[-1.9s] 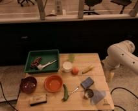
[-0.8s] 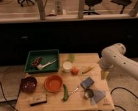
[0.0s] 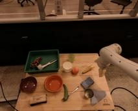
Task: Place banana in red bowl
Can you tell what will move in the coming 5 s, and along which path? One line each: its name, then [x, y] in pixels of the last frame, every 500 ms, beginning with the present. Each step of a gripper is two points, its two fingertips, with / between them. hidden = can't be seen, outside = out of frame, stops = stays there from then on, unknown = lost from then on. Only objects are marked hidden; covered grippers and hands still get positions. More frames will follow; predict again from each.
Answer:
robot's right gripper: [101, 76]/[96, 63] [100, 75]/[95, 62] [98, 75]/[93, 62] [97, 74]/[92, 62] [96, 75]/[92, 62] [96, 75]/[91, 63] [96, 75]/[91, 63] [96, 75]/[91, 64] stops

